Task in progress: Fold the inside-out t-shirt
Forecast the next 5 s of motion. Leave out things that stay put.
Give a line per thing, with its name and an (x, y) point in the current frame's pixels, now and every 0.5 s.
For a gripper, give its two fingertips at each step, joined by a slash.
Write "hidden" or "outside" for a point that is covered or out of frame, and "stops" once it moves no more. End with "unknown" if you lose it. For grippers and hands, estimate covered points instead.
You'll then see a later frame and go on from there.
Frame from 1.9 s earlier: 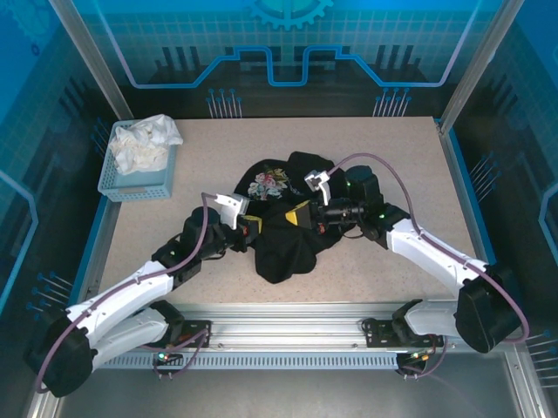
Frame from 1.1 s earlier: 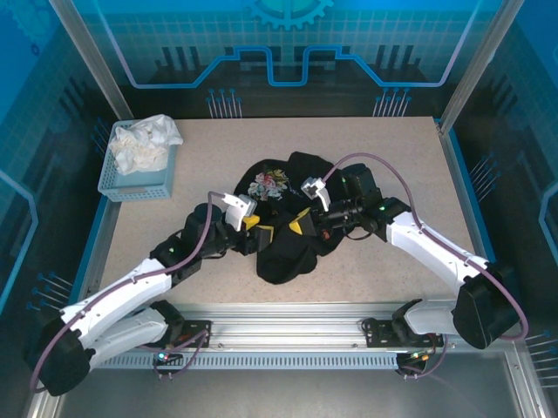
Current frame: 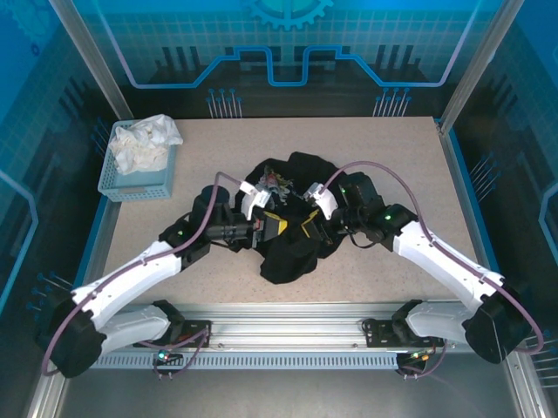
robot's left gripper: (285, 224)/(285, 224) (284, 225)/(284, 225) (284, 224)/(284, 224) (283, 225)/(284, 225) (273, 219)/(273, 219) (245, 211)/(258, 215) (268, 235)/(274, 239) (277, 231)/(278, 232) (283, 224)/(283, 224) (288, 215)/(288, 215) (282, 211)/(283, 211)
robot's right gripper: (303, 226)/(305, 224) (310, 223)/(318, 214) (302, 232)/(313, 217) (299, 225)/(308, 212) (291, 220)/(291, 220) (283, 221)/(283, 221) (285, 216)/(285, 216) (287, 217)/(287, 217) (297, 201)/(303, 198) (293, 236)/(300, 226) (293, 225)/(293, 224)

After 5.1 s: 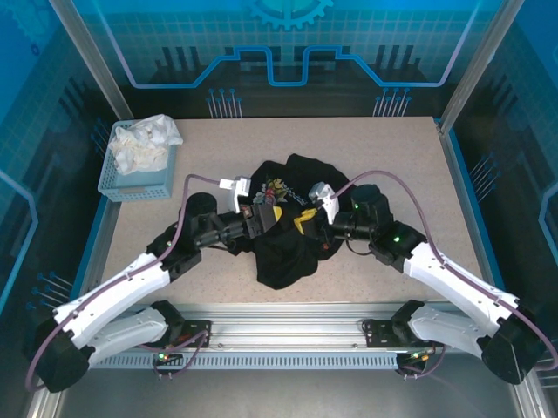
robot's left gripper: (276, 210)/(281, 211) (275, 221)/(283, 226) (291, 216)/(291, 216) (285, 206)/(285, 206) (261, 203)/(261, 203) (278, 210)/(279, 210) (279, 210)/(280, 210) (279, 210)/(279, 210) (273, 204)/(273, 204) (267, 201)/(268, 201) (267, 202)/(268, 203)
robot's right gripper: (296, 221)/(296, 220) (296, 219)/(296, 218) (305, 213)/(305, 212) (314, 204)/(315, 204) (301, 223)/(301, 223) (310, 222)/(320, 214) (297, 237)/(304, 226) (298, 222)/(299, 222) (298, 207)/(298, 207) (308, 216)/(308, 215) (309, 220)/(309, 219)

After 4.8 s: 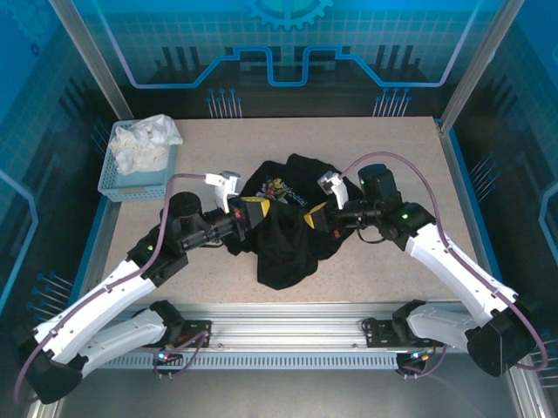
robot's left gripper: (268, 202)/(268, 202) (265, 203)/(265, 203) (272, 207)/(272, 207) (283, 208)/(283, 208) (284, 208)/(284, 208) (283, 208)/(283, 208) (269, 203)/(275, 205) (268, 235)/(276, 241) (280, 239)/(283, 241) (288, 236)/(288, 236) (295, 253)/(296, 254)
robot's right gripper: (307, 217)/(307, 217) (313, 218)/(313, 218) (316, 212)/(316, 212) (316, 217)/(320, 213) (306, 226)/(315, 215) (299, 234)/(305, 222) (297, 209)/(298, 208) (298, 198)/(298, 198) (301, 194)/(301, 194) stops

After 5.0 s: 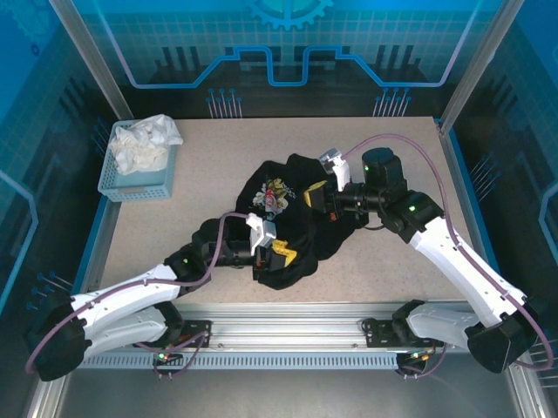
robot's left gripper: (296, 253)/(296, 254) (288, 238)/(296, 252) (295, 235)/(309, 254) (297, 222)/(317, 236) (250, 220)/(261, 224) (244, 227)/(260, 234) (257, 224)/(264, 228) (258, 214)/(259, 214) (235, 214)/(235, 214) (222, 223)/(229, 220) (243, 233)/(251, 236)
robot's right gripper: (305, 194)/(305, 194) (305, 195)/(305, 195) (304, 195)/(304, 195) (302, 196)/(303, 196) (292, 206)/(293, 206) (271, 209)/(271, 208) (271, 204)/(271, 204) (270, 205)/(270, 205) (273, 202)/(273, 202) (255, 205)/(255, 205) (252, 197)/(252, 197)

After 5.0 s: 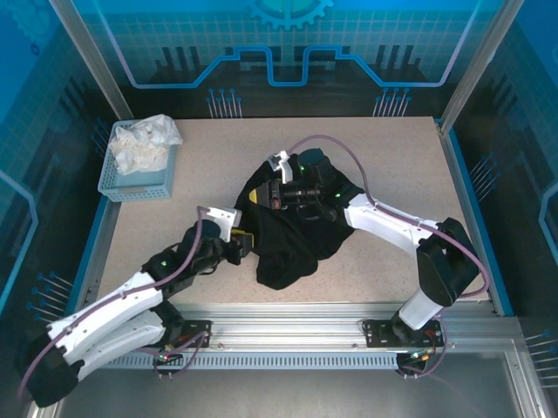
robot's left gripper: (244, 233)/(251, 236) (252, 234)/(261, 240) (261, 233)/(266, 237) (259, 231)/(259, 231) (280, 265)/(281, 265) (280, 260)/(280, 261) (267, 247)/(270, 250) (265, 243)/(270, 246) (264, 241)/(266, 243) (270, 251)/(271, 251) (296, 264)/(296, 264)
robot's right gripper: (252, 196)/(252, 196) (257, 193)/(258, 193) (258, 193)/(258, 193) (269, 195)/(269, 194) (272, 194)/(272, 193) (274, 198)/(274, 198) (274, 200)/(274, 200) (274, 200)/(274, 200) (274, 200)/(274, 200) (279, 198)/(279, 198) (282, 204)/(282, 204)

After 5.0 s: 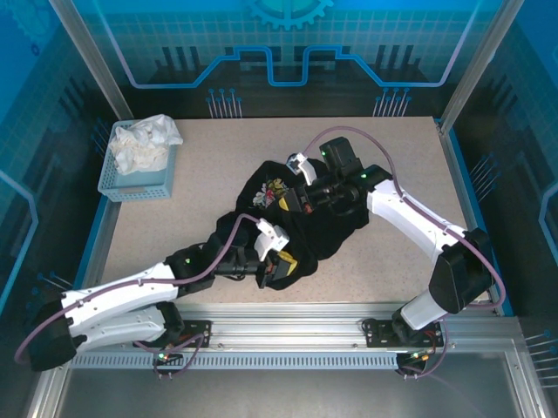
robot's left gripper: (295, 264)/(295, 264) (295, 258)/(295, 258) (304, 264)/(307, 271) (284, 248)/(294, 260) (287, 240)/(292, 244) (271, 227)/(271, 227) (263, 237)/(271, 242) (262, 238)/(277, 249) (267, 238)/(275, 244) (269, 236)/(269, 236) (251, 212)/(251, 212)
robot's right gripper: (282, 204)/(282, 204) (292, 206)/(293, 206) (304, 203)/(304, 203) (304, 205)/(304, 204) (303, 203)/(303, 203) (296, 182)/(296, 181) (292, 190)/(292, 190) (291, 190)/(291, 190) (290, 191)/(290, 190) (290, 190)/(290, 190) (304, 177)/(317, 173)

